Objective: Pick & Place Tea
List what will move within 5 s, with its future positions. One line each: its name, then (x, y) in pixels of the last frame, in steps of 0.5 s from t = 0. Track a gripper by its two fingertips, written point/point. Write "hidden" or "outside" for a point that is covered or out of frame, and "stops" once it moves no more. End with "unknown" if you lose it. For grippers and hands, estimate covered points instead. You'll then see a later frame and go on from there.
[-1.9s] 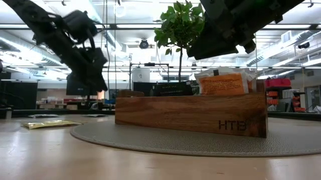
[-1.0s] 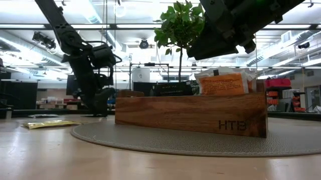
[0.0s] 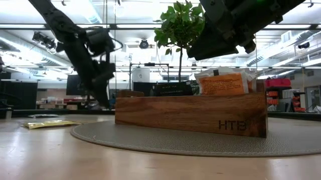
black tea packet: (99, 107) (88, 100) (83, 104) (84, 118) (83, 118) (82, 118) (72, 118) (81, 102) (95, 82) (113, 63) (118, 59)
robot's left gripper: (107, 105)/(107, 105) (98, 87)/(97, 86) (89, 93)/(88, 87) (82, 103)/(81, 97) (76, 122)/(75, 121) (78, 123)/(77, 124) (75, 119)/(75, 119) (78, 101)/(78, 101) (98, 79)/(98, 79) (114, 59)/(114, 59) (117, 56)/(117, 56)
robot's right gripper: (189, 55)/(195, 58) (189, 56)/(195, 59) (188, 57)/(195, 59) (188, 57)/(195, 59) (188, 56)/(195, 59) (188, 57)/(195, 59) (188, 57)/(194, 59) (159, 43)/(166, 49) (137, 34)/(141, 45) (132, 27)/(138, 48) (132, 31)/(140, 48)

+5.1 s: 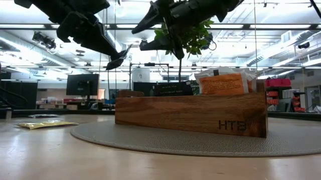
black tea packet: (119, 58) (127, 56) (135, 57) (155, 46) (169, 45) (175, 59) (180, 72) (182, 79) (182, 85) (183, 88) (183, 88)
robot's left gripper: (118, 55)/(118, 55) (125, 47)/(125, 47) (125, 46)/(125, 46) (124, 40)/(123, 38) (112, 22)/(110, 18) (100, 20)/(97, 16) (100, 21)/(98, 16) (101, 24)/(99, 19) (102, 30)/(100, 26) (101, 64)/(103, 61) (81, 84)/(84, 84)
robot's right gripper: (132, 32)/(140, 49) (131, 35)/(138, 49) (136, 45)/(137, 46) (154, 39)/(155, 39) (177, 33)/(177, 33) (183, 49)/(183, 49) (184, 64)/(184, 64) (187, 70)/(190, 72) (184, 48)/(194, 54) (188, 53)/(198, 58) (188, 54)/(199, 59)

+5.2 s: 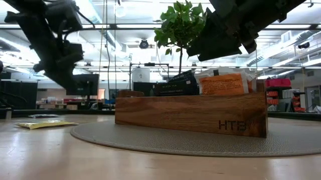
black tea packet: (44, 116) (44, 116) (44, 116) (44, 116) (43, 116) (44, 116) (58, 117) stops
robot's left gripper: (70, 90)/(74, 90) (50, 106)/(53, 108) (48, 113)/(52, 115) (45, 111)/(53, 117) (47, 114)/(53, 117) (57, 117)/(57, 117) (68, 112)/(69, 112) (61, 109)/(65, 111) (58, 109)/(63, 112) (49, 118)/(52, 121) (54, 119)/(54, 119)

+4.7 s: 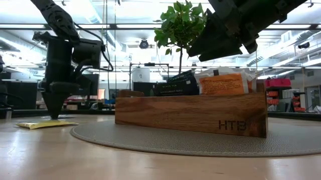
black tea packet: (57, 117) (57, 117) (57, 117) (57, 117) (61, 117) (69, 116) (90, 98) (113, 70) (131, 40) (144, 20) (155, 13)
robot's left gripper: (51, 119)/(53, 121) (63, 111)/(63, 112) (65, 106)/(66, 107) (54, 114)/(59, 119) (55, 120)/(57, 122) (67, 116)/(67, 116) (76, 108)/(76, 108) (104, 73)/(103, 73) (122, 45)/(122, 45) (134, 29)/(134, 30) (144, 29)/(144, 29)
robot's right gripper: (189, 54)/(200, 59) (189, 54)/(200, 59) (189, 55)/(199, 60) (189, 55)/(199, 60) (189, 55)/(200, 60) (189, 57)/(200, 62) (177, 46)/(185, 49) (168, 33)/(176, 41) (162, 5)/(169, 22) outside/(168, 19) (160, 4)/(163, 26)

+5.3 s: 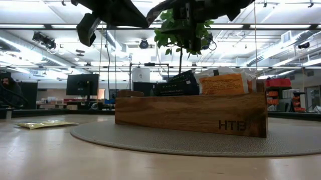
black tea packet: (160, 11) (162, 15) (161, 26) (164, 38) (176, 30) (182, 34) (181, 43) (167, 40) (161, 56) (171, 70) (178, 71)
robot's left gripper: (148, 24)/(148, 24) (148, 28)/(148, 29) (148, 24)/(147, 26) (133, 48)/(128, 52) (124, 24)/(120, 20) (98, 13)/(92, 6) (96, 7)/(91, 1) (99, 11)/(94, 5) (99, 14)/(94, 8) stops
robot's right gripper: (157, 11)/(161, 32) (156, 17)/(158, 28) (158, 27)/(158, 27) (164, 34)/(164, 34) (175, 15)/(175, 15) (187, 13)/(187, 13) (185, 38)/(185, 38) (175, 16)/(175, 16) (162, 38)/(162, 38) (175, 54)/(175, 54) (178, 53)/(178, 53)

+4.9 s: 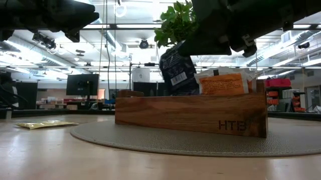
black tea packet: (179, 69) (174, 81) (177, 84) (180, 86) (181, 87) (181, 87) (181, 87) (181, 87) (177, 81) (180, 78) (180, 85)
robot's left gripper: (99, 15)/(94, 9) (99, 15)/(94, 9) (99, 15)/(94, 9) (99, 17)/(94, 11) (99, 20)/(94, 14) (99, 22)/(94, 17) stops
robot's right gripper: (180, 51)/(180, 51) (173, 66)/(174, 66) (171, 59)/(180, 62) (166, 68)/(173, 77) (172, 54)/(176, 61) (175, 56)/(180, 65) (175, 62)/(179, 69) (177, 70)/(177, 70) (181, 64)/(181, 64) (190, 60)/(190, 60) (191, 66)/(191, 66)

